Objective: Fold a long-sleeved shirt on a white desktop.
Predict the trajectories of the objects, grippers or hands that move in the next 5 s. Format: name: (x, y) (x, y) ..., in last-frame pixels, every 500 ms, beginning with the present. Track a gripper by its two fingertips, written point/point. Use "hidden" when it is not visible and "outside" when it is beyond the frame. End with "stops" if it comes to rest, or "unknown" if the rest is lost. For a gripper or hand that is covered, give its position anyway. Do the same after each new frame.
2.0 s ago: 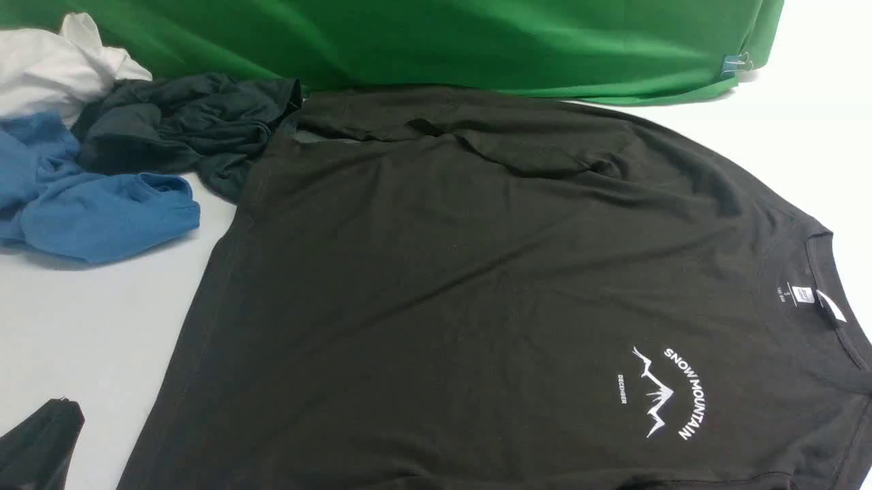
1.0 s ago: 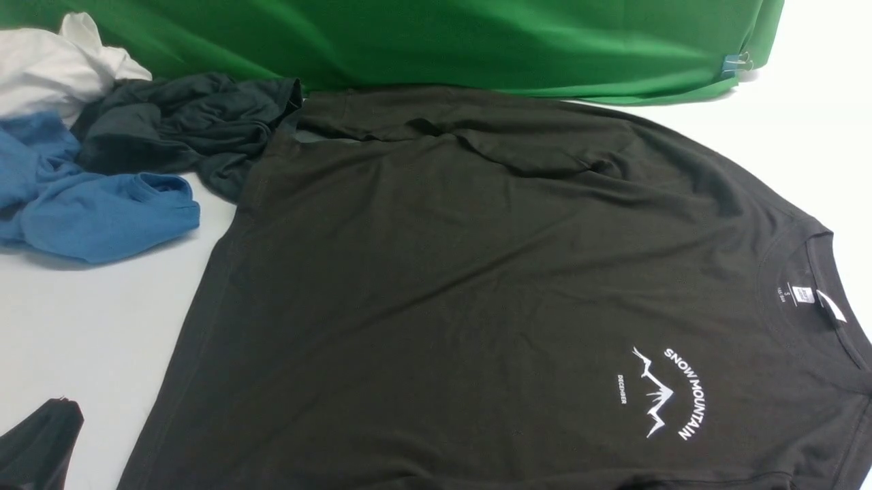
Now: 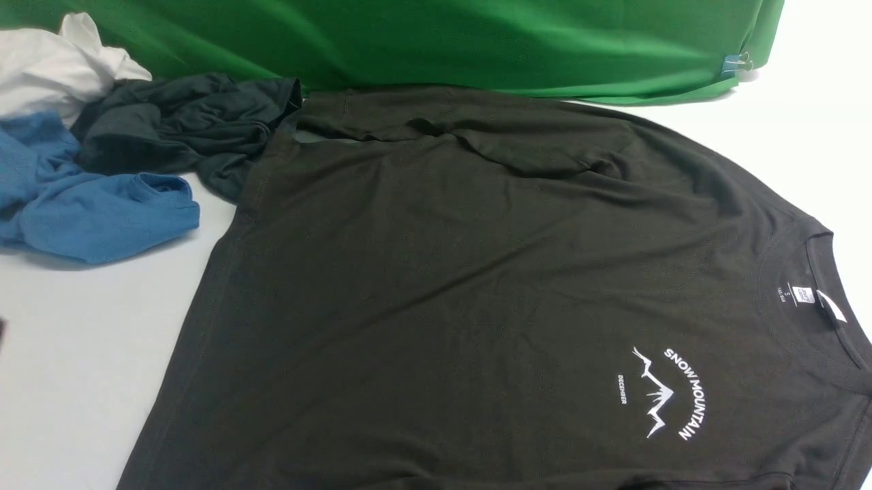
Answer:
robot's left gripper: outside (212, 412)/(214, 414) outside outside outside outside outside outside outside stops
robot's right gripper: outside outside outside outside outside (781, 400)/(800, 358) (784, 394)/(804, 351) (791, 397)/(812, 356) outside outside outside

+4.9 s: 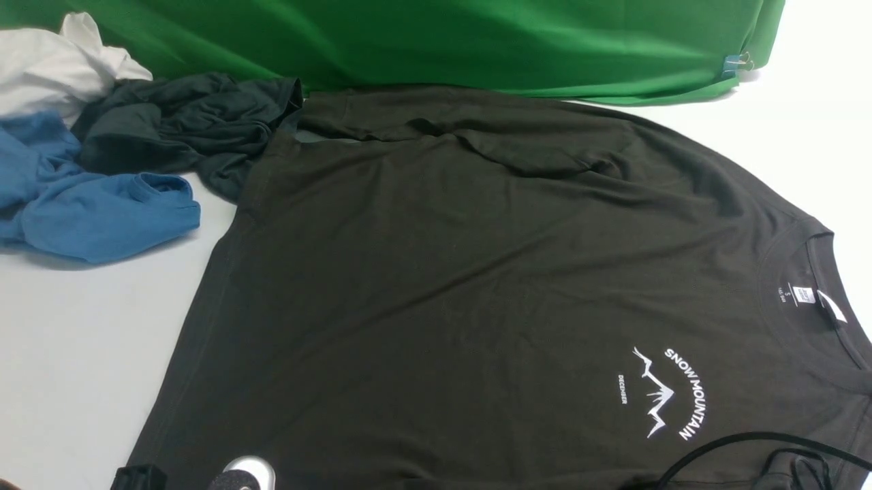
robot's left gripper: outside outside outside (233, 487)/outside (242, 366)/(243, 369) (256, 270)/(258, 274) (286, 261)/(287, 264) (298, 265)/(299, 268) (303, 232)/(304, 236) (296, 180)/(307, 214) (318, 314)/(320, 316)
robot's right gripper: outside outside outside (729, 468)/(730, 464) (692, 412)/(693, 409) (699, 380)/(700, 377) (680, 356)/(682, 354) (686, 360)/(688, 358) (670, 336)/(673, 334) (672, 343)/(701, 319) (754, 427)/(781, 414)

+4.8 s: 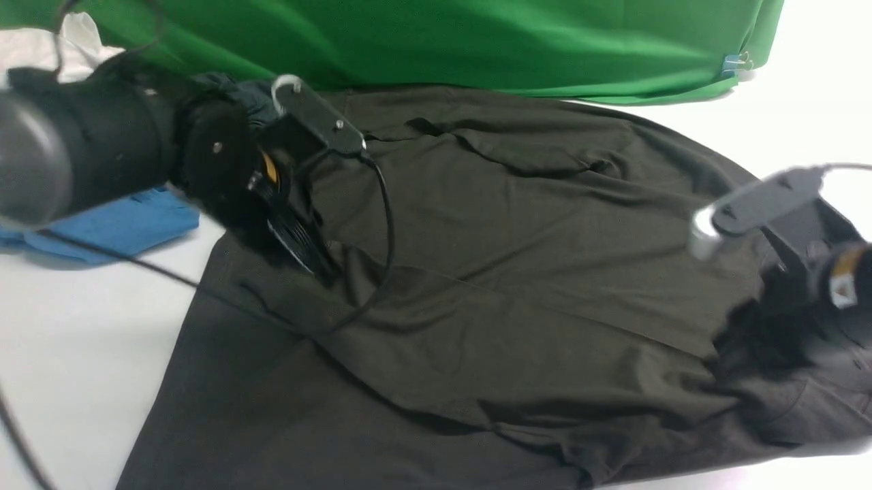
black long-sleeved shirt: (496, 308) (496, 308) (496, 308) (496, 308) (496, 308) (496, 308) (496, 308) (498, 310) (503, 314) (508, 317) (512, 320)
robot's left gripper: (308, 248)/(309, 250) (290, 421)/(291, 422) (298, 410)/(300, 411) (302, 411)/(303, 413) (291, 423)/(292, 425) (279, 398)/(280, 400) (282, 387)/(284, 389) (282, 387)/(284, 388) (276, 402)/(278, 403) (264, 421)/(266, 423) (289, 395)/(290, 396)
robot's right gripper: (722, 348)/(745, 338) (747, 456)/(785, 435) (777, 385)/(842, 393) (766, 406)/(797, 412) (817, 434)/(820, 434) (788, 404)/(825, 414) (754, 421)/(800, 436) (779, 432)/(784, 433) (837, 468)/(842, 469) outside (800, 307)/(845, 310)

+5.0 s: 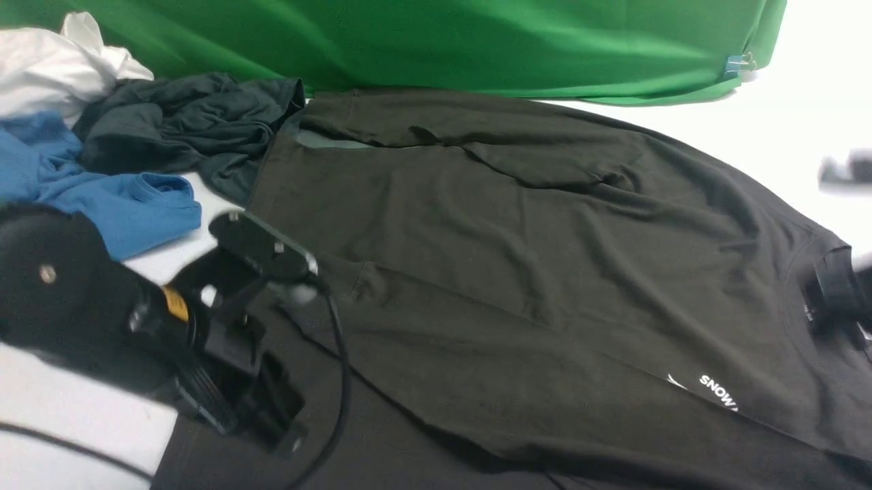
robot's left gripper: (285, 406)/(287, 407) (262, 149)/(264, 150) (274, 98)/(276, 99) (283, 202)/(285, 203) (270, 272)/(271, 273) (261, 270)/(262, 272) (247, 259)/(249, 261) stops
robot's right gripper: (815, 341)/(870, 344) (711, 137)/(726, 136) (631, 92)/(665, 84) (572, 86)/(606, 77) (571, 125)/(597, 118) (578, 106)/(581, 106) (550, 116)/(552, 116) (567, 197)/(574, 193) (483, 146)/(506, 119) (488, 181)/(503, 158) (504, 157)/(506, 153)

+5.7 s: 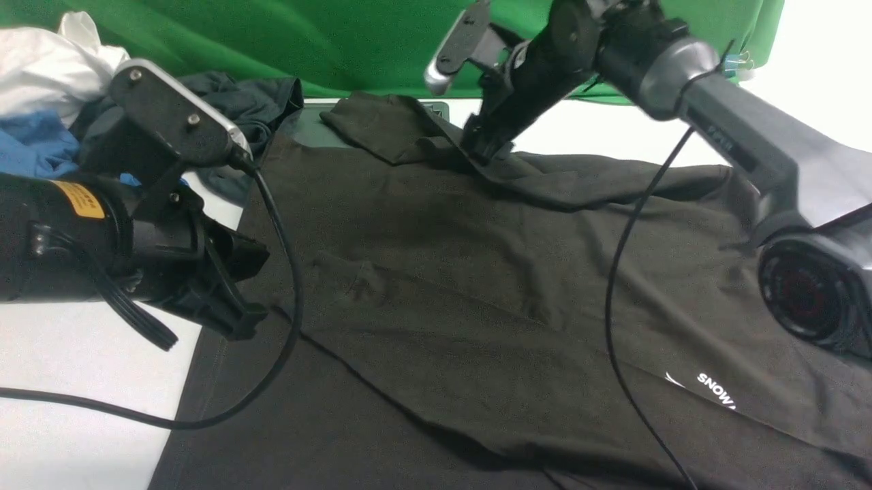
robot's left gripper: (251, 256)/(253, 258) (253, 256)/(254, 258) (253, 256)/(254, 258) (252, 255)/(254, 257) (255, 251)/(257, 252) (324, 154)/(325, 155) (326, 154)/(327, 155) (326, 154)/(328, 155) (323, 166)/(325, 167) stops
robot's right gripper: (469, 145)/(492, 111) (480, 166)/(501, 138) (489, 157)/(492, 154) (479, 165)/(481, 161) (470, 193)/(491, 166) (474, 145)/(498, 132) (443, 188)/(477, 169) (428, 178)/(454, 169) (435, 161)/(452, 157) (433, 182)/(452, 178) (436, 173)/(459, 166)

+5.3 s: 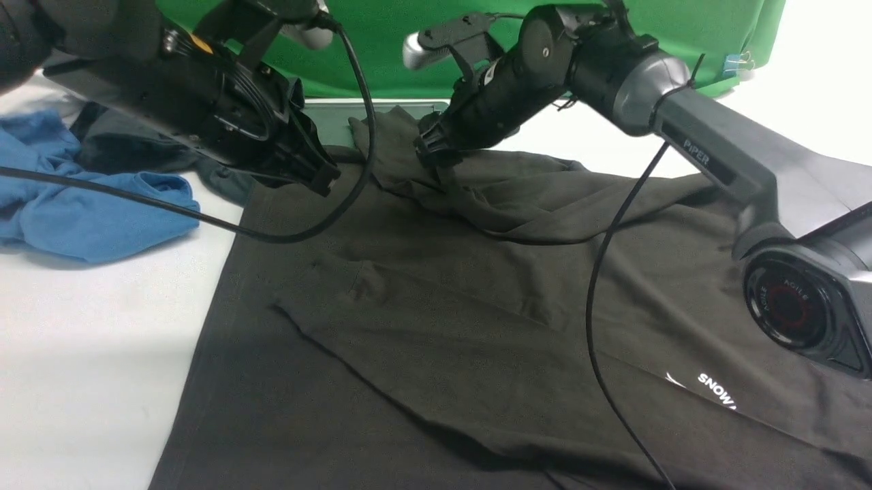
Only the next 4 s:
robot's left gripper: (323, 171)/(325, 172) (323, 171)/(325, 172) (320, 171)/(321, 172) (314, 164)/(316, 165) (391, 119)/(393, 120) (440, 152)/(471, 171) (429, 151)/(436, 156) (425, 130)/(427, 130) (352, 183)/(354, 184)
robot's right gripper: (430, 153)/(469, 138) (442, 181)/(463, 172) (453, 154)/(456, 152) (424, 208)/(431, 197) (581, 157)/(592, 151) (674, 170)/(683, 167) (661, 170)/(673, 166) (657, 180)/(670, 176) (652, 174)/(665, 171)

